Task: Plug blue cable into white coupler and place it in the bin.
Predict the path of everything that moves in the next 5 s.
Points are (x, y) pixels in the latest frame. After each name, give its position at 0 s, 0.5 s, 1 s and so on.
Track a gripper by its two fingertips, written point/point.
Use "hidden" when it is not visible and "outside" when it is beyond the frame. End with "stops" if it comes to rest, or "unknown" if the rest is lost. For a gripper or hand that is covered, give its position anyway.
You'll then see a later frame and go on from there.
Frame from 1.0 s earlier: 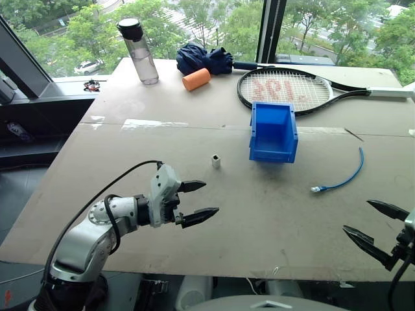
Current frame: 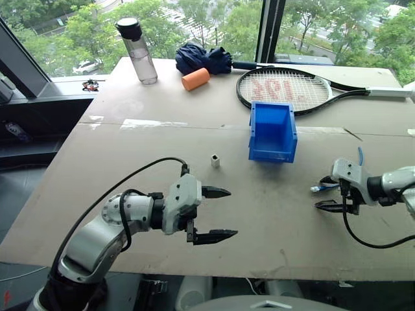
blue ethernet cable: (348, 179) (337, 185) (285, 187) (285, 189) (283, 185) (292, 162) (300, 151) (305, 150) (310, 149) (315, 150) (307, 148)
left gripper: (231, 194)/(238, 232) (233, 189)/(242, 227) (223, 181)/(231, 213) (240, 181)/(246, 211) (245, 185)/(247, 194) (255, 174)/(256, 178) (261, 167)/(261, 171) (265, 166)/(266, 169) (252, 162)/(255, 167) (219, 156)/(226, 166) (213, 160)/(221, 173)
right gripper: (319, 181)/(314, 205) (301, 192)/(300, 198) (248, 186)/(247, 196) (294, 198)/(281, 228) (304, 200)/(284, 226) (288, 185)/(268, 201) (274, 161)/(261, 168) (267, 154)/(264, 157) (270, 153)/(268, 156) (277, 153)/(274, 155) (272, 155)/(270, 158)

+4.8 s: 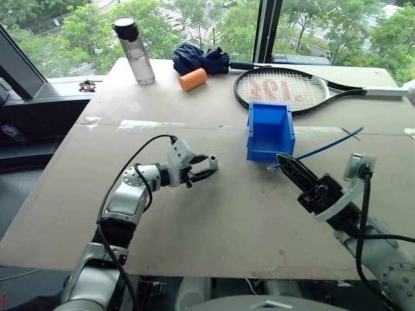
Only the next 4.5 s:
blue ethernet cable: (316, 151) (294, 144) (271, 138) (254, 134) (246, 136) (238, 137) (235, 139) (254, 142) (320, 66) (288, 109)
white coupler: (213, 161) (222, 170) (230, 179) (235, 184) (234, 185) (234, 185) (234, 186) (236, 189) (270, 119) (267, 140)
left gripper: (209, 157)/(217, 170) (220, 166)/(226, 178) (231, 175)/(234, 186) (237, 181)/(239, 192) (237, 181)/(239, 192) (236, 181)/(239, 192) (237, 182)/(240, 193) (243, 173)/(250, 197) (218, 154)/(231, 172) (226, 148)/(242, 166)
right gripper: (279, 153)/(276, 155) (263, 158)/(260, 162) (246, 164)/(244, 169) (234, 168)/(232, 174) (232, 171)/(230, 178) (230, 174)/(228, 182) (230, 176)/(229, 183) (237, 176)/(235, 183) (277, 100)/(274, 105) (300, 102)/(284, 112)

